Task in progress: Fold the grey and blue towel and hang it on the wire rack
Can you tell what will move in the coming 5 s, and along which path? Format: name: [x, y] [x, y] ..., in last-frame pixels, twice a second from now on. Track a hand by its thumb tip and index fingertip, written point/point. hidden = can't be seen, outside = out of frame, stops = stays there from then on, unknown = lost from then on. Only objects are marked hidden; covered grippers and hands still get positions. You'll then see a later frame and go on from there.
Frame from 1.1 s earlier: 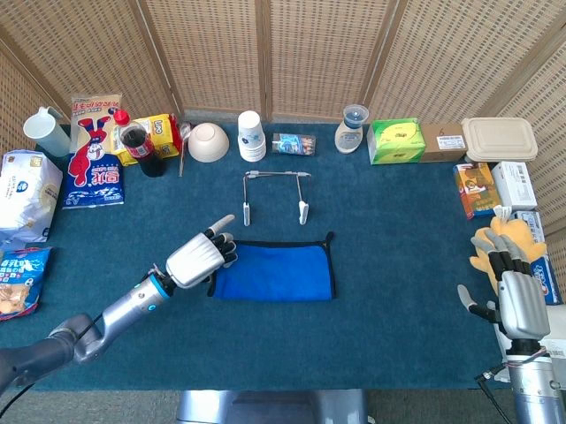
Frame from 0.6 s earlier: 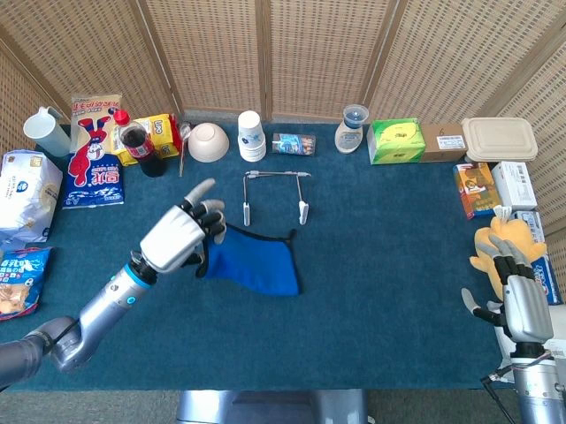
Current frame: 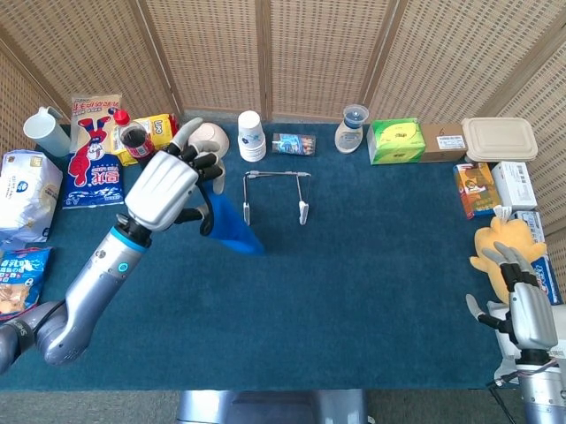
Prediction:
blue towel with black trim: [229, 222] [255, 200] [267, 187] [276, 178] [278, 172] [278, 180] [278, 193] stops
left robot hand: [209, 208]/[218, 190] [231, 184]/[240, 166] [255, 164]/[260, 148] [269, 143]/[272, 129] [270, 128]/[270, 115] [274, 126]/[276, 97] [278, 133]/[285, 79] [245, 166]/[250, 111] [171, 229]/[175, 175] [96, 288]/[96, 241] [41, 326]/[33, 287]
right robot hand: [469, 296]/[484, 250] [476, 299]/[492, 254] [483, 303]/[500, 257] [489, 306]/[508, 260] [496, 308]/[516, 262] [502, 310]/[523, 263] [500, 309]/[522, 261] [492, 304]/[511, 255] [479, 296]/[495, 246] [468, 298]/[479, 249] [463, 303]/[470, 255]

